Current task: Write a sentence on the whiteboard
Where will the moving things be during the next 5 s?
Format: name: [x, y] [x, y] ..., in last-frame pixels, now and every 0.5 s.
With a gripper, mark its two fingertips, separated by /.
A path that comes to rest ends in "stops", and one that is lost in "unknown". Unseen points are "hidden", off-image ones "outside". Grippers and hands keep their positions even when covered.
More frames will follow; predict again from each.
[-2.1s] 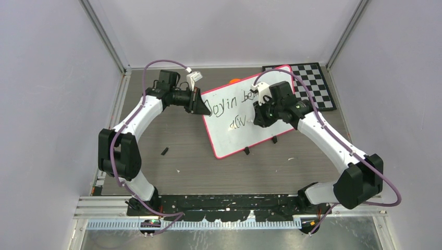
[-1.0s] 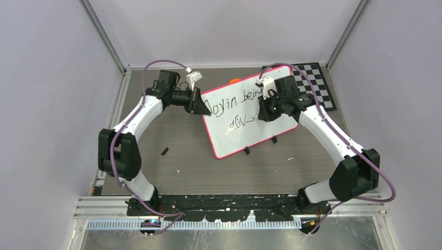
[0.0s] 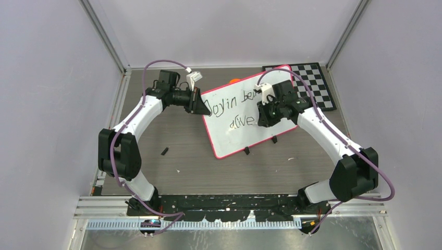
white marker pen: [264, 122] [267, 122] [267, 118] [265, 113] [264, 113] [263, 115] [263, 115] [262, 116] [256, 120] [243, 129] [239, 135]
black marker cap: [164, 151] [164, 151] [164, 151] [164, 151] [164, 151] [164, 151] hidden hidden hidden [209, 135] [217, 141]
robot's left gripper: [210, 112]/[210, 113] [210, 112]/[210, 113] [210, 112]/[210, 113] [201, 104]/[209, 109] [154, 117]/[166, 125] [153, 151]/[163, 157] [162, 150]/[167, 155] [164, 152]/[165, 153] [180, 136]/[181, 136] [209, 138]/[209, 139] [213, 142]/[213, 143]
robot's right gripper: [260, 124]/[261, 123] [264, 121]/[266, 120] [265, 121]/[267, 120] [263, 111]/[265, 111] [264, 114]/[265, 113] [263, 116]/[265, 115] [264, 116]/[265, 115] [264, 116]/[265, 115] [255, 119]/[256, 118] [243, 131]/[244, 131] [240, 135]/[240, 135]

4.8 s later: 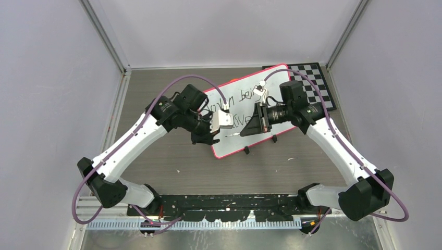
black marker cap: [216, 141] [218, 141] [220, 142] [220, 142] [220, 143] [220, 144] [220, 144] [221, 144] [222, 144] [226, 139] hidden
robot's left gripper: [213, 142]/[213, 143] [215, 142]/[215, 143] [218, 142]/[218, 143] [216, 143]/[216, 144] [216, 144]/[216, 145] [217, 145]/[217, 146] [216, 145]/[216, 146] [216, 146]/[216, 147] [218, 145]/[218, 146] [224, 139]/[224, 140] [223, 138]/[223, 139]

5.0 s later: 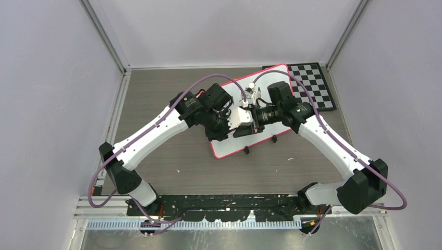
white marker pen: [238, 133] hidden [240, 113] [235, 125] [235, 129] [230, 121] [205, 109] [169, 125] [169, 135] [172, 140] [173, 142]
black marker cap: hidden hidden [228, 114] [224, 128] [224, 133] [218, 126] [193, 119] [161, 134] [161, 144] [165, 149] [165, 151]
robot's left gripper: [223, 138]/[223, 139] [222, 134]/[222, 137] [208, 106]/[215, 122] [219, 124]/[221, 131] [225, 136]/[225, 137] [220, 130]/[220, 132] [181, 102]/[182, 103] [159, 137]/[160, 137] [160, 147]/[161, 147] [154, 145]/[165, 152] [130, 98]/[150, 104]
robot's right gripper: [233, 136]/[234, 136] [233, 135]/[234, 135] [241, 115]/[242, 114] [235, 127]/[235, 126] [234, 132]/[234, 131] [230, 126]/[231, 126] [267, 87]/[273, 91] [284, 114]/[293, 117] [284, 120]/[293, 123] [285, 122]/[294, 124] [305, 97]/[317, 99]

